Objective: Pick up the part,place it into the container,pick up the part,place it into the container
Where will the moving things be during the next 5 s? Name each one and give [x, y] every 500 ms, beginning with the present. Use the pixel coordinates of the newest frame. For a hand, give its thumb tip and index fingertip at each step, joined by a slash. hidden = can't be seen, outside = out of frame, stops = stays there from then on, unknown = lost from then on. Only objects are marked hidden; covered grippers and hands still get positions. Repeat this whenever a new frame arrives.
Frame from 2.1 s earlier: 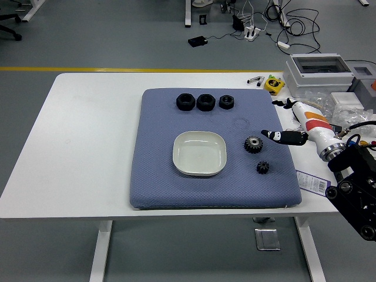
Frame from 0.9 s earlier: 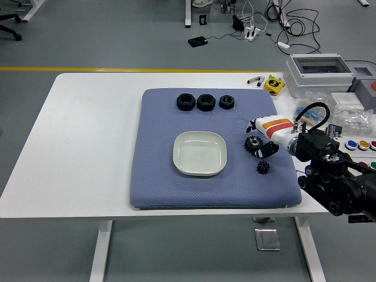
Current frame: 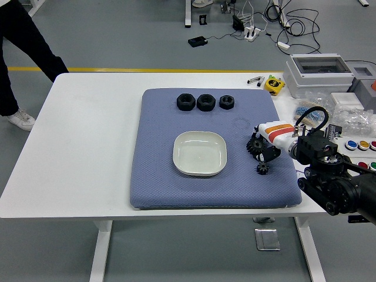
large black gear: [256, 146] [252, 146] [249, 138] [224, 133] [204, 143] [200, 152] [199, 155] stops
five-fingered robot hand: [257, 157]/[253, 137] [252, 158]/[250, 138] [249, 149]/[249, 129] [224, 145]/[223, 123] [204, 155]/[201, 134] [202, 156]/[199, 129] [204, 146]/[201, 108] [253, 156]/[252, 126] [257, 173]/[258, 147] [253, 164]/[253, 137] [263, 172]/[263, 152]
human hand on the left: outside [31, 8]/[29, 14] [116, 49]/[120, 66] [155, 79]/[160, 96] [171, 74]/[174, 90] [188, 73]/[190, 88] [200, 80]/[202, 94] [189, 75]/[192, 93] [177, 59]/[180, 74] [143, 41]/[143, 52] [153, 34]/[150, 44]
human hand on the right: outside [85, 8]/[88, 11] [130, 6]/[134, 9] [178, 21]/[181, 25] [215, 48]/[215, 57] [221, 64]/[220, 78] [209, 70]/[210, 88] [214, 76]/[217, 92] [209, 76]/[212, 88] [182, 87]/[187, 95] [176, 81]/[184, 94]

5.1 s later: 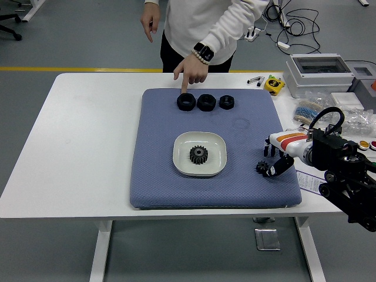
small black gear: [262, 167] [262, 168] [262, 167] [261, 166] [260, 167] [254, 161] [235, 152] [231, 150] stops
five-fingered robot hand: [265, 174]/[265, 155] [262, 176]/[263, 160] [262, 175]/[262, 159] [261, 175]/[262, 159] [261, 175]/[261, 160] [256, 170]/[256, 156] [253, 159]/[254, 154] [245, 160]/[244, 138] [236, 164]/[233, 125] [228, 162]/[230, 134] [228, 161]/[228, 139]
human hand on the left: [154, 32]/[152, 42] [146, 29]/[141, 38] [143, 29]/[134, 37] [140, 27]/[132, 34] [138, 25]/[133, 31] [136, 22]/[133, 28] [141, 26]/[140, 32] [127, 31]/[126, 37] [114, 36]/[112, 42] [117, 39]/[116, 44] [117, 31]/[116, 36]
human hand on the right: [175, 79]/[183, 94] [176, 83]/[182, 94] [177, 86]/[183, 94] [177, 83]/[184, 93] [180, 86]/[182, 95] [183, 92]/[183, 104] [181, 88]/[182, 99] [194, 71]/[197, 75] [211, 59]/[216, 57] [222, 73]/[227, 73] [225, 71]/[230, 71]

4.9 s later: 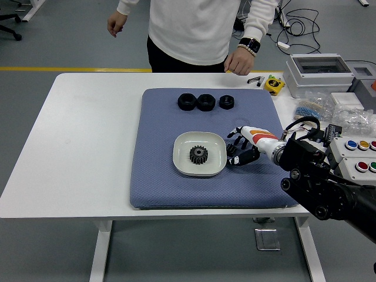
small black gear: [231, 150] [231, 151] [232, 151] [230, 137] [212, 139] [199, 156] [196, 166] stops
five-fingered robot hand: [227, 162]/[228, 137] [230, 157]/[230, 147] [233, 157]/[231, 146] [232, 145]/[229, 133] [215, 148]/[212, 135] [202, 153]/[200, 138] [204, 134]/[206, 117] [223, 107]/[227, 95] [258, 90]/[258, 86] [296, 80]/[282, 82] [315, 82]/[289, 85]
human hand on the left: [116, 32]/[116, 37] [119, 29]/[117, 34] [124, 28]/[123, 33] [115, 21]/[115, 24] [100, 16]/[99, 19] outside outside outside outside outside outside
human hand on the right: [225, 72]/[230, 71] [223, 70]/[227, 70] [220, 70]/[224, 71] [187, 56]/[192, 58] [139, 50]/[144, 54] [90, 59]/[97, 65] outside outside outside outside outside

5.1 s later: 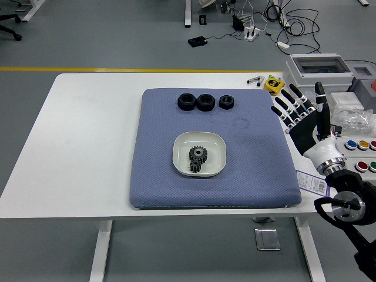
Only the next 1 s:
five-fingered robot hand: [318, 83]/[290, 85] [311, 88]/[286, 91] [309, 92]/[292, 93]

